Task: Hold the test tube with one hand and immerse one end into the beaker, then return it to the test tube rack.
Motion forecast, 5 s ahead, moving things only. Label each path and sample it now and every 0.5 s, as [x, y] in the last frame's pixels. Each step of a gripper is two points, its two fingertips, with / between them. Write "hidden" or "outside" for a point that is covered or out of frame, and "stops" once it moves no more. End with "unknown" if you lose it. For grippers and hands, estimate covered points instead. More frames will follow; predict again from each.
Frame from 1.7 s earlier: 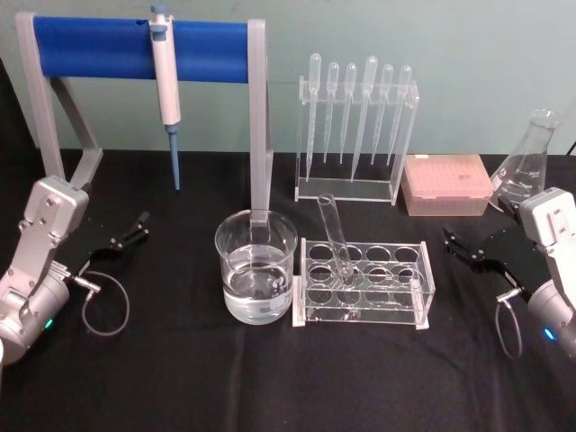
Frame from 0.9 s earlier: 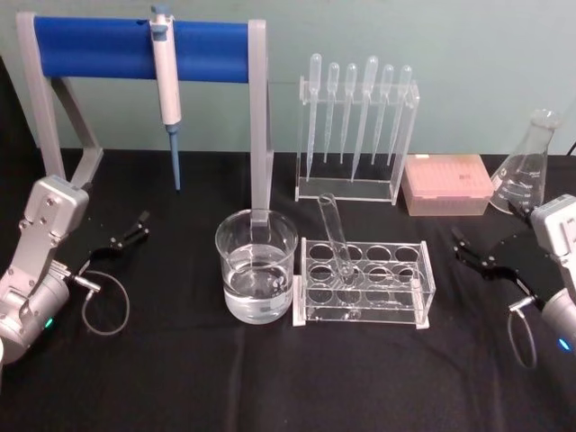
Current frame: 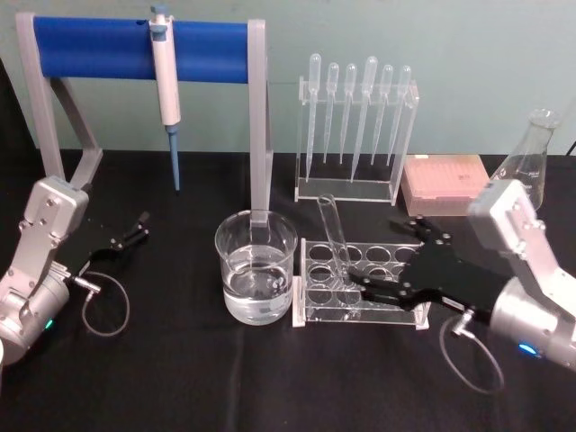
glass test tube: [340, 252] [340, 252] [340, 252] [342, 247] [359, 217] [365, 205] stops
robot's right gripper: [355, 276]/[393, 227] [316, 256]/[353, 209] [314, 249]/[335, 221] [326, 233]/[335, 223] [353, 185]/[364, 176] stops

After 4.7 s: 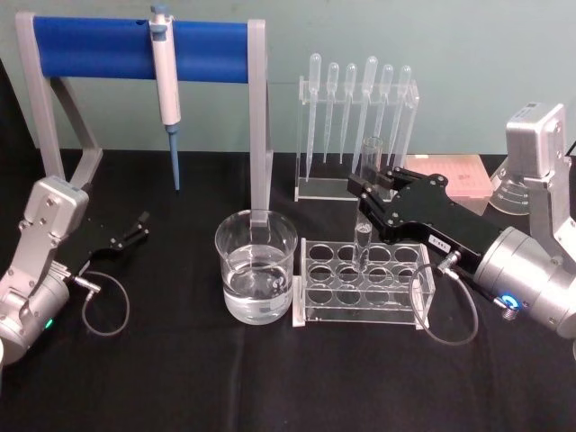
glass test tube: [365, 205] [365, 205] [365, 205] [365, 205] [345, 194] [294, 165] [267, 195] [260, 228] [258, 238] stops
robot's right gripper: [354, 185]/[365, 177] [354, 185]/[365, 177] [354, 185]/[365, 177] [354, 185]/[365, 176] [351, 179]/[362, 171] [281, 138]/[292, 128] [250, 177]/[261, 167] [247, 216]/[257, 206] [244, 223]/[254, 214] stops

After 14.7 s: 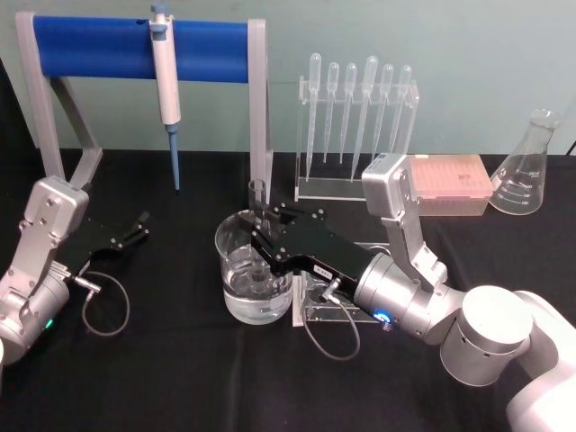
glass test tube: [258, 238] [258, 238] [258, 238] [259, 233] [282, 188] [319, 150] [352, 197] [353, 222] [346, 240] [340, 253] [338, 255]
robot's right gripper: [245, 223]/[254, 213] [245, 223]/[254, 213] [245, 223]/[254, 213] [245, 223]/[254, 213] [253, 152]/[264, 142] [323, 134]/[335, 123] [345, 185]/[357, 175] [338, 200]/[349, 190] [331, 224]/[342, 214] [323, 241]/[333, 230] [331, 263]/[361, 232]

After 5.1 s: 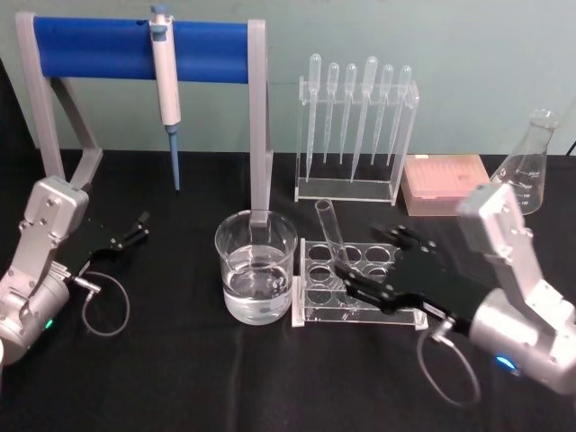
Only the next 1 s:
robot's right gripper: [343, 272]/[377, 237] [440, 243]/[494, 215] [465, 236]/[521, 219]

